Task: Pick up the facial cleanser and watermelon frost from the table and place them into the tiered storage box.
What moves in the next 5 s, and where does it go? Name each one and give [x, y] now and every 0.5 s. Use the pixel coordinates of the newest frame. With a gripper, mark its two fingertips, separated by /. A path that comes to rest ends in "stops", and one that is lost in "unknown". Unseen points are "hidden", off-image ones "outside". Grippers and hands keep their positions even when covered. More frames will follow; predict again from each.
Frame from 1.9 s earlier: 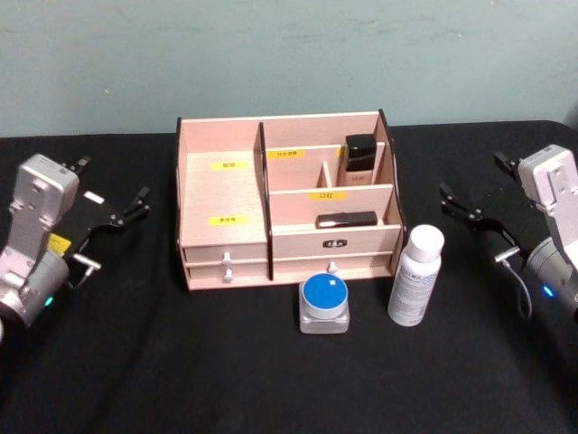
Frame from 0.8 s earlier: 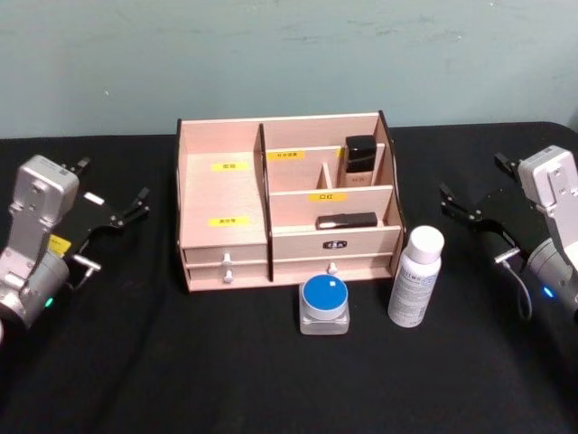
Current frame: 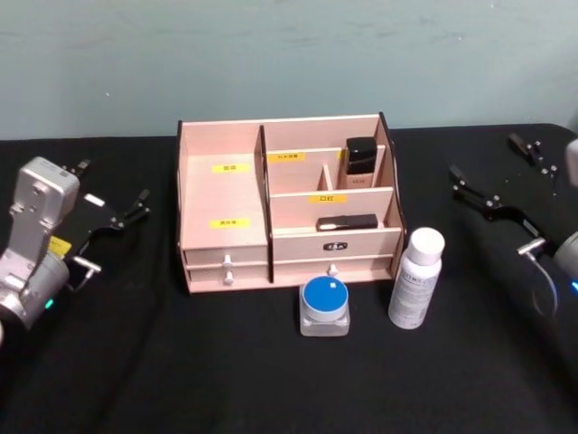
white cylindrical bottle: [415, 276] [415, 276] [415, 276] [415, 276] [415, 276] [415, 276] [415, 276] [415, 276] [411, 269] [387, 232] [353, 193]
robot's right gripper: [456, 169]/[511, 138] [441, 191]/[497, 153] [429, 260]/[480, 222] [417, 288]/[463, 255] [401, 280]/[444, 247] [387, 277]/[429, 244] [388, 275]/[427, 245] [395, 269]/[420, 249] [395, 269]/[419, 249] [374, 241]/[399, 218] [328, 185]/[352, 157]

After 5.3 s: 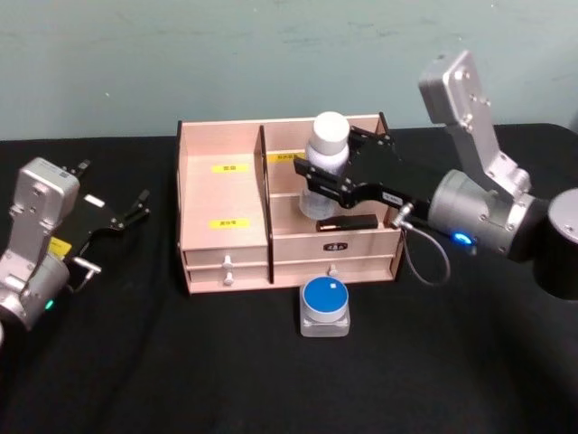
white cylindrical bottle: [324, 166] [318, 156] [312, 145] [305, 135] [303, 152] [300, 160] [296, 161] stops
robot's right gripper: [301, 160]/[325, 134] [286, 128]/[310, 104] [283, 125]/[307, 102] [284, 130]/[308, 108] [283, 147]/[306, 127] [283, 159]/[305, 139] [277, 163]/[311, 133] [283, 162]/[320, 125] [308, 166]/[348, 123] [314, 237]/[355, 194] [321, 306]/[360, 266]

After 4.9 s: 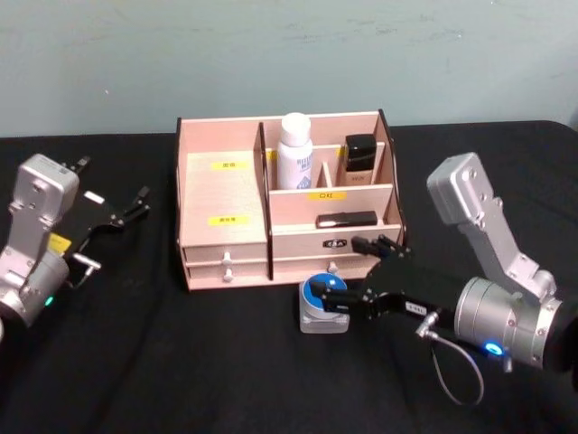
clear jar with blue lid: [324, 305] [324, 305] [324, 305] [324, 305] [324, 305] [324, 305] [324, 305] [324, 305] [323, 304] [295, 284] [248, 244]
robot's right gripper: [317, 287]/[357, 246] [326, 322]/[364, 284] [319, 318]/[356, 278] [307, 313]/[344, 273] [307, 313]/[343, 273] [308, 314]/[344, 273] [312, 309]/[340, 277] [313, 307]/[339, 278] [312, 307]/[338, 278] [304, 297]/[330, 266] [233, 251]/[259, 215]

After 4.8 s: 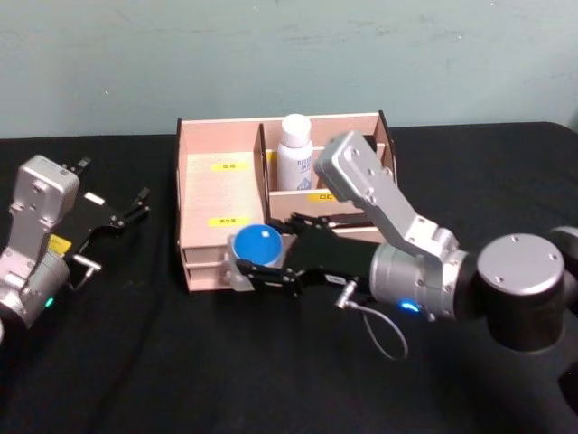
clear jar with blue lid: [256, 258] [238, 223] [231, 197] [230, 191] [230, 194] stops
robot's right gripper: [246, 264]/[271, 227] [224, 226]/[250, 192] [221, 198]/[247, 166] [220, 189]/[246, 160] [220, 195]/[246, 167] [218, 199]/[249, 165] [214, 188]/[252, 145] [256, 129]/[303, 81] [390, 101]/[450, 64] [441, 144]/[500, 119] [445, 166]/[501, 143]

